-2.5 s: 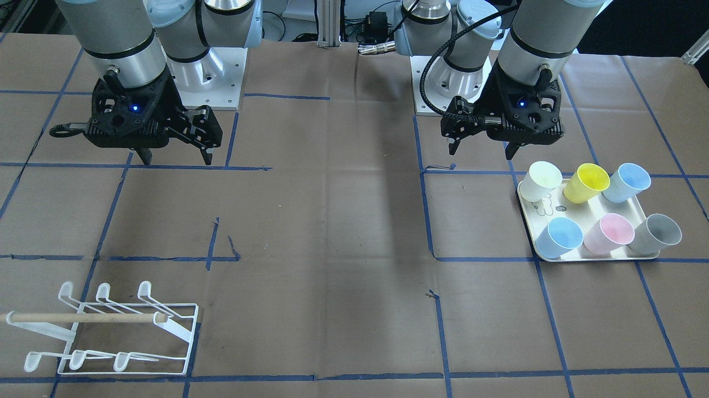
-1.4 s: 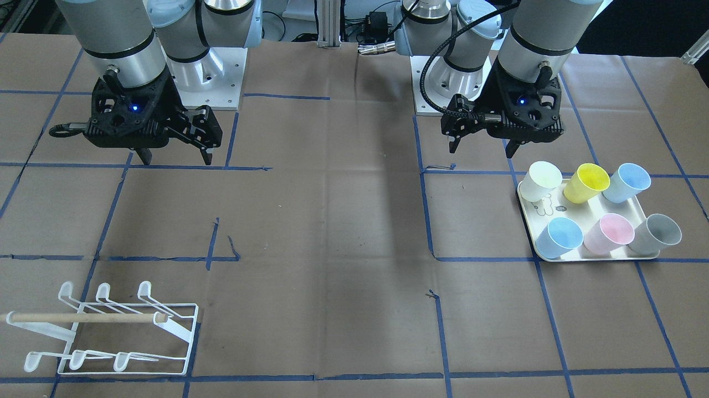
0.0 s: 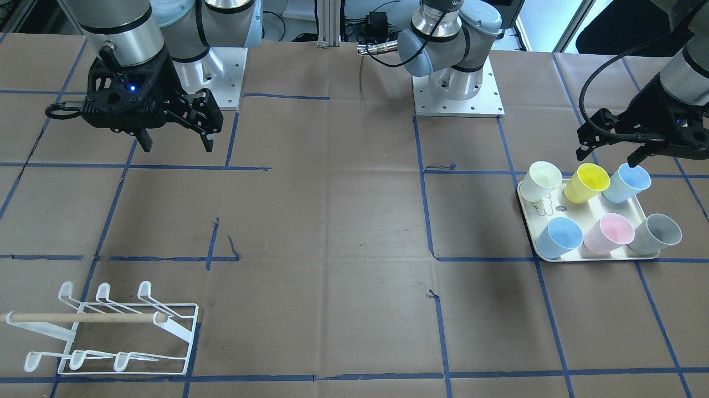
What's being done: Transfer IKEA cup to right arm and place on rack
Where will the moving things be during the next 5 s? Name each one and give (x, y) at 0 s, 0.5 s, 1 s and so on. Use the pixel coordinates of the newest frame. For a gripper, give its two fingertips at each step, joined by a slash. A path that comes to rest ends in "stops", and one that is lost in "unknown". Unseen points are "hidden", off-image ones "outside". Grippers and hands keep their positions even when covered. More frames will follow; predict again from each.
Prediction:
light blue cup: (558, 238) (558, 238) (558, 238) (558, 238) (558, 238) (563, 236) (571, 235) (597, 219) (557, 214) (500, 226) (447, 232)
robot's left gripper: (627, 163)/(579, 157) (607, 193)/(564, 188) (582, 222)/(542, 218) (568, 235)/(530, 231) (565, 235)/(529, 232) (559, 235)/(539, 233) (558, 228)/(557, 228) (587, 204)/(586, 204) (550, 192)/(549, 192) (482, 205)/(481, 205) (414, 211)/(413, 211)
robot's right gripper: (208, 148)/(153, 148) (209, 149)/(154, 149) (211, 151)/(157, 151) (212, 160)/(158, 160) (218, 181)/(164, 183) (226, 194)/(172, 199) (255, 191)/(211, 202) (282, 170)/(258, 185) (280, 153)/(264, 175) (272, 145)/(267, 167) (269, 150)/(265, 169)

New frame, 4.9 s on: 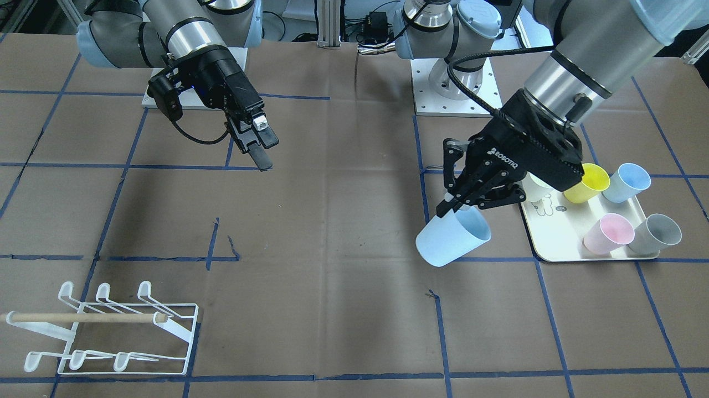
light blue cup: (453, 235) (418, 216) (382, 196) (357, 181) (347, 175) (343, 172) (343, 172) (343, 172) (343, 172) (343, 173) (339, 183)
robot's left gripper: (425, 214)/(424, 213) (381, 185)/(380, 184) (362, 164)/(361, 163) (351, 160)/(351, 159) (344, 152)/(343, 151) (343, 152)/(342, 151) (342, 152)/(342, 151) (342, 152)/(342, 151) (342, 151)/(342, 150) (343, 152)/(341, 151) (357, 165)/(338, 135)
robot's right gripper: (270, 149)/(266, 169) (264, 153)/(272, 166) (283, 156)/(291, 164) (288, 161)/(294, 168) (305, 164)/(307, 168) (311, 170)/(312, 171) (325, 180)/(323, 180) (332, 182)/(329, 181) (335, 184)/(332, 183) stops

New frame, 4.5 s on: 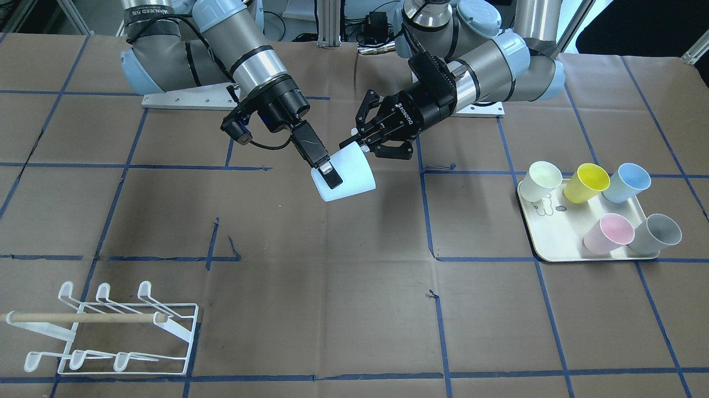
light blue cup: (343, 172) (340, 182) (336, 193) (294, 220) (234, 256) (174, 296) (114, 336) (79, 361) (88, 358) (97, 356) (117, 358)
robot's left gripper: (343, 152)/(341, 151) (356, 165)/(338, 136) (393, 180)/(359, 138) (452, 214)/(409, 182) (505, 226)/(457, 212) (509, 171)/(460, 170) (514, 142)/(464, 144) (512, 145)/(462, 146) (517, 139)/(468, 137) (559, 127)/(515, 122) (586, 129)/(545, 126)
robot's right gripper: (336, 185)/(333, 184) (337, 185)/(335, 184) (335, 197)/(332, 196) (276, 239)/(273, 240) (194, 280)/(180, 284) (125, 310)/(92, 310) (92, 354)/(45, 352) (91, 371)/(47, 366) (101, 367)/(58, 362) (108, 366)/(66, 361) (123, 362)/(65, 355)

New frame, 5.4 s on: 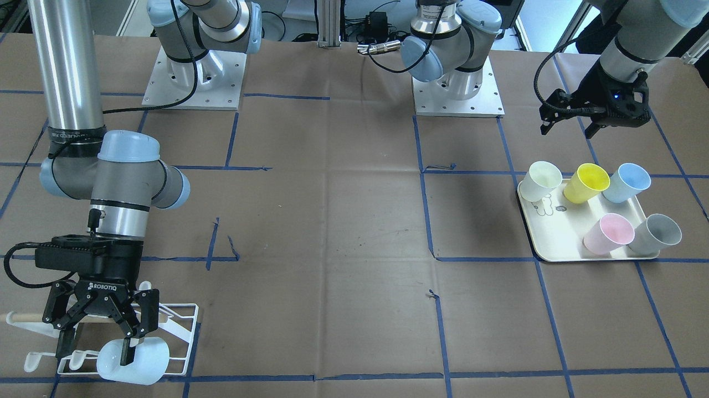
white cup: (541, 181) (541, 181) (541, 181) (542, 182) (547, 183) (560, 185) (588, 189) (534, 210) (474, 232) (423, 240) (393, 224)
robot's left gripper: (583, 136)/(543, 133) (560, 160)/(523, 158) (546, 174)/(511, 171) (545, 176)/(511, 173) (535, 177)/(522, 176) (548, 178)/(547, 178) (574, 178)/(573, 178) (532, 201)/(530, 201) (457, 216)/(455, 215) (402, 223)/(401, 222) (377, 204)/(376, 203)
robot's right gripper: (123, 363)/(64, 357) (114, 367)/(52, 361) (99, 339)/(27, 334) (163, 274)/(101, 284) (223, 208)/(191, 235) (244, 195)/(234, 219) (246, 194)/(245, 215) (259, 191)/(263, 208) (260, 196)/(266, 209) (256, 206)/(269, 212) (261, 217)/(273, 216)

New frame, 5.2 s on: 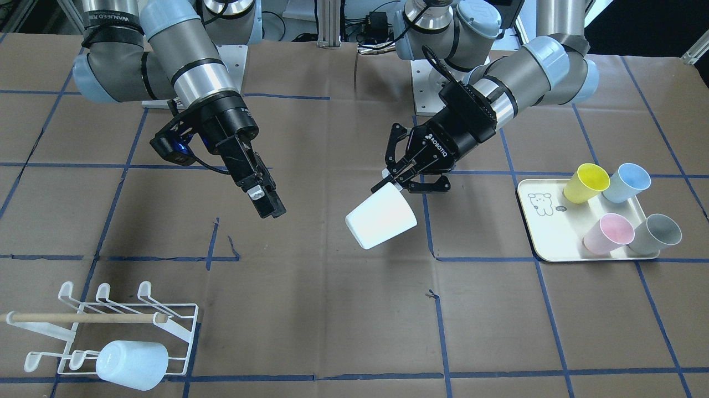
white cup: (381, 217) (374, 213) (367, 209) (360, 206) (360, 206) (360, 206) (361, 206) (362, 205) (351, 210) (291, 240) (231, 271)
robot's left gripper: (374, 196)/(373, 194) (358, 187)/(357, 186) (356, 185)/(355, 183) (356, 185)/(355, 183) (356, 185)/(355, 184) (356, 185)/(355, 184) (356, 185)/(356, 184) (359, 189)/(356, 184) (371, 201)/(353, 173) (425, 218)/(390, 173) (496, 255)/(456, 220)
robot's right gripper: (270, 215)/(281, 214) (302, 211)/(306, 209) (322, 205)/(324, 200) (335, 203)/(334, 197) (339, 210)/(337, 203) (352, 222)/(348, 213) (357, 223)/(352, 215) (359, 223)/(354, 217) (360, 223)/(355, 217) (343, 241)/(341, 233) (259, 284)/(261, 278)

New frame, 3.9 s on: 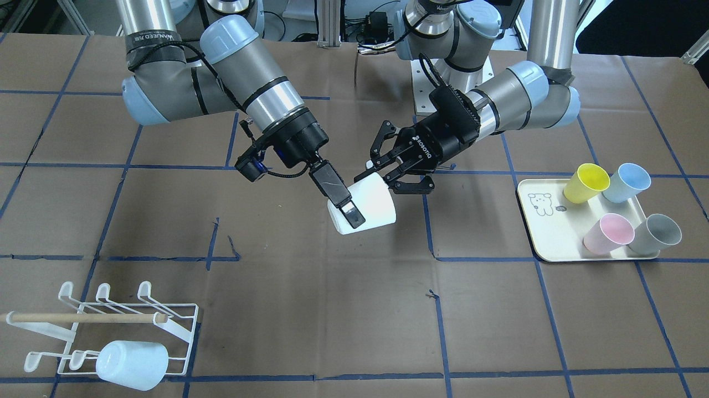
white cup: (362, 205) (302, 235) (242, 265) (182, 295) (121, 322) (59, 349) (12, 371) (17, 372) (29, 370) (49, 363) (54, 362)
robot's left gripper: (367, 198)/(354, 177) (408, 214)/(375, 168) (482, 245)/(443, 206) (528, 276)/(484, 261) (519, 220)/(469, 220) (516, 181)/(465, 182) (519, 177)/(467, 175) stops
robot's right gripper: (359, 223)/(355, 217) (351, 234)/(348, 227) (279, 277)/(280, 271) (174, 310)/(167, 307) (85, 327)/(58, 323) (22, 355)/outside outside (2, 394)/outside (29, 381)/outside (37, 373)/outside (15, 380)/outside

